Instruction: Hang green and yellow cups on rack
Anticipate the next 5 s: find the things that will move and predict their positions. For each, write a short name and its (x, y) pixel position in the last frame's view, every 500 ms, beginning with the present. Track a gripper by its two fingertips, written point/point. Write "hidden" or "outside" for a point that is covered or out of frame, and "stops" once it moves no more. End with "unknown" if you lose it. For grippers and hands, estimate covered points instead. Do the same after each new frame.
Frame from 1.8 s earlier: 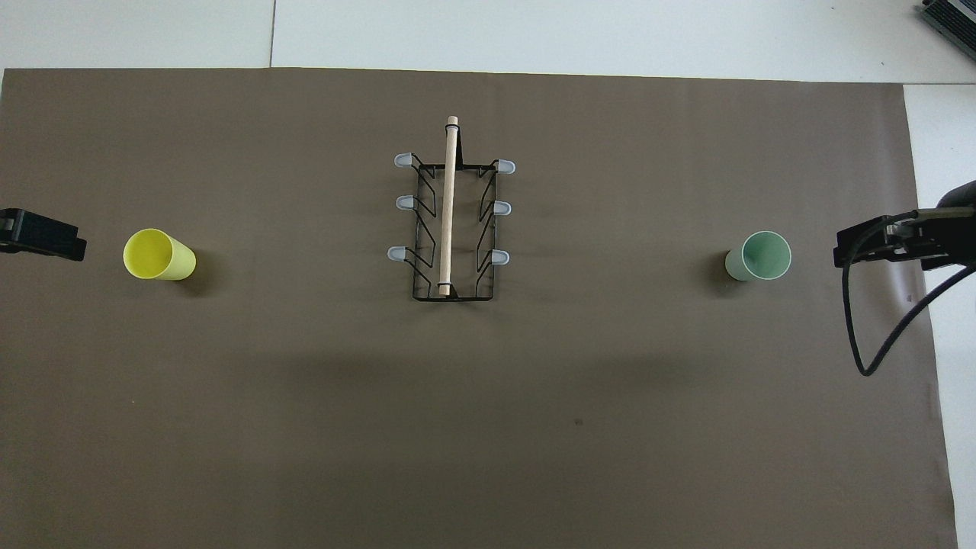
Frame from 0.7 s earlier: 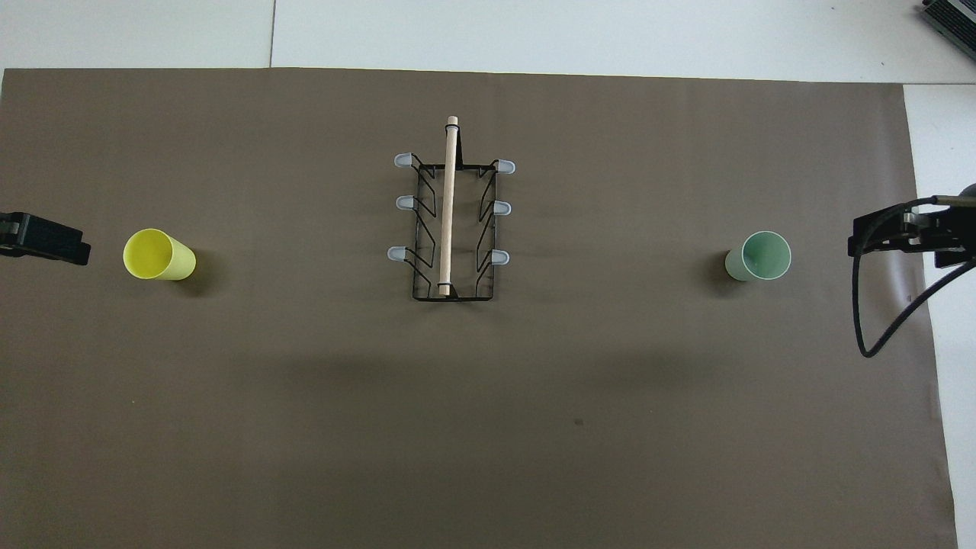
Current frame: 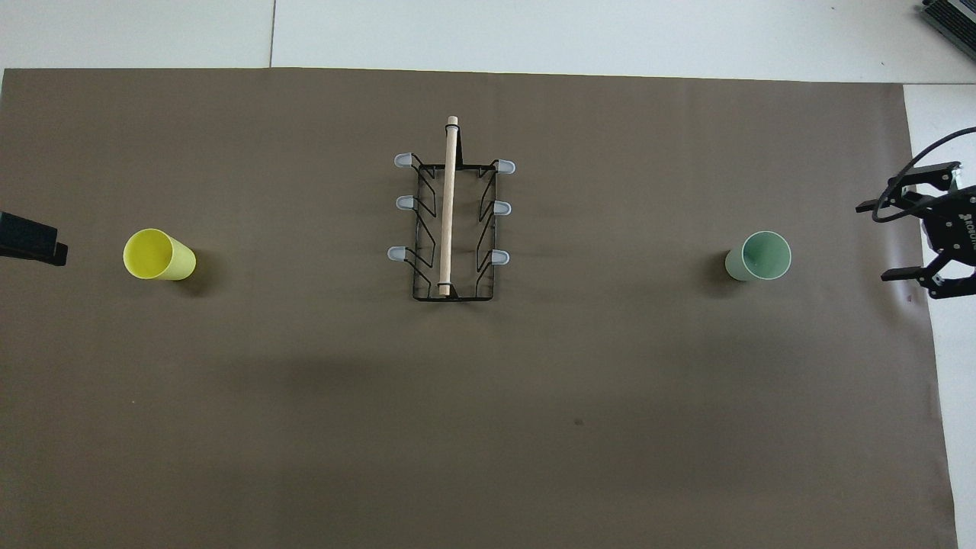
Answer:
green cup: (758, 256) (758, 256) (758, 256) (758, 256) (758, 256) (758, 256) (756, 253) (756, 249) (762, 237) (753, 215) (728, 201)
robot's left gripper: (54, 255)/outside (61, 243)/(4, 264) (85, 225)/(56, 268) (84, 204)/(78, 263) (93, 194)/(102, 250) (91, 198)/(103, 251) (96, 222)/(109, 273) (80, 228)/(95, 280) (110, 236)/(127, 287) (109, 236)/(126, 287) (118, 242)/(135, 293)
robot's right gripper: (883, 272)/(861, 209) (848, 262)/(853, 202) (822, 285)/(825, 230) (790, 287)/(795, 236) (760, 283)/(767, 233) (743, 278)/(751, 229) (740, 272)/(746, 232) (735, 266)/(740, 229) (752, 253)/(755, 213) (746, 224)/(739, 185) (720, 201)/(704, 188)

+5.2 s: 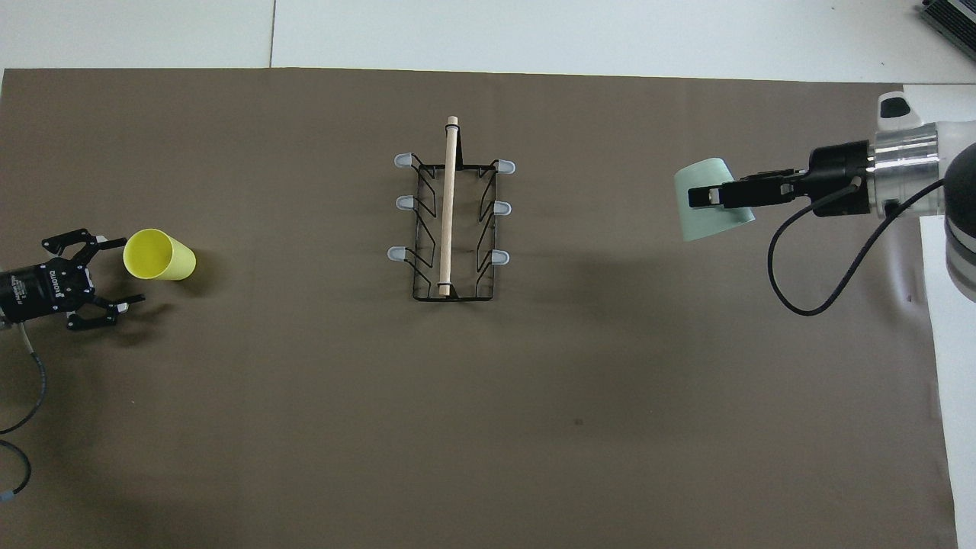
yellow cup: (159, 255) (159, 257) (159, 258) (159, 258) (159, 258) (159, 258) (159, 258) (154, 254) (143, 248) (128, 236) (115, 219)
green cup: (712, 200) (654, 211) (580, 232) (531, 249) (512, 254) (508, 257) (501, 260) (503, 257) (507, 250) (503, 256) (499, 264)
robot's left gripper: (127, 241)/(143, 292) (144, 244)/(163, 295) (147, 247)/(169, 296) (141, 249)/(168, 296) (145, 247)/(172, 293) (155, 235)/(183, 280) (168, 234)/(192, 274) (173, 235)/(191, 266) (159, 229)/(179, 260) (143, 216)/(165, 248) (133, 197)/(154, 235)
robot's right gripper: (705, 191)/(689, 198) (649, 183)/(639, 216) (582, 204)/(565, 243) (536, 219)/(513, 257) (517, 228)/(492, 266) (517, 230)/(491, 266) (506, 235)/(480, 271) (506, 233)/(480, 269) (516, 222)/(488, 258) (509, 230)/(482, 264) (513, 229)/(479, 274)

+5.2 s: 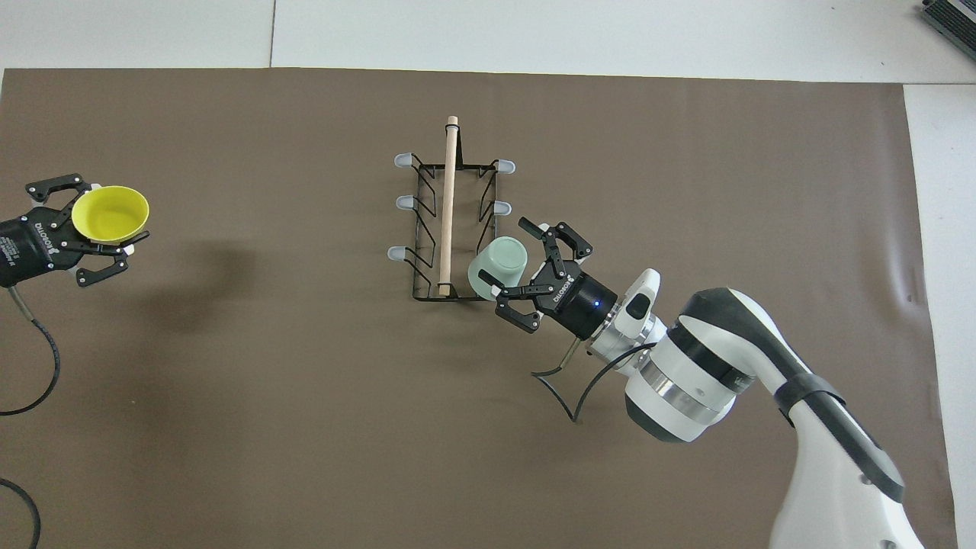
yellow cup: (111, 214) (159, 208) (195, 215) (225, 221) (230, 229) hidden hidden (363, 238) (381, 253) (388, 257) (394, 257)
robot's left gripper: (127, 190)/(148, 229) (165, 183)/(175, 229) (197, 190)/(200, 239) (212, 194)/(210, 244) (229, 203)/(218, 254) (292, 219)/(277, 265) (340, 216)/(329, 260) (361, 219)/(353, 260) (377, 233)/(368, 274) stops
robot's right gripper: (518, 221)/(481, 269) (569, 194)/(523, 243) (632, 165)/(590, 214) (672, 152)/(631, 200) (723, 153)/(681, 199) (786, 171)/(740, 211) (857, 185)/(794, 214) (899, 225)/(825, 231) (947, 276)/(866, 269) (916, 282)/(834, 274) (917, 282)/(835, 274)

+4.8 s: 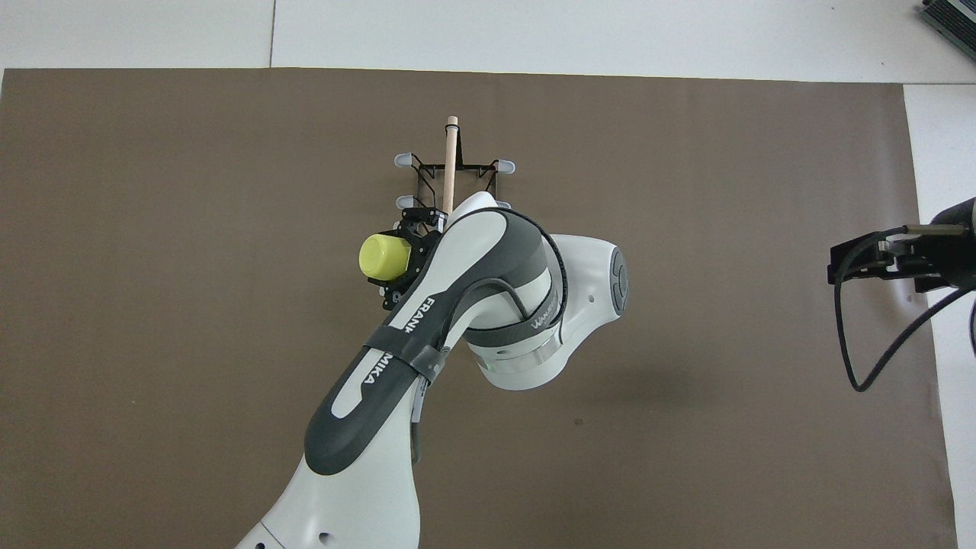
robot's left gripper: (382, 236)/(373, 277) (387, 228)/(375, 287) (387, 227)/(375, 288) (377, 219)/(362, 283) (299, 201)/(277, 272) (241, 187)/(203, 252) (159, 182)/(108, 242) (116, 218)/(41, 244) (92, 234)/(10, 239) (76, 259)/outside (87, 264)/outside

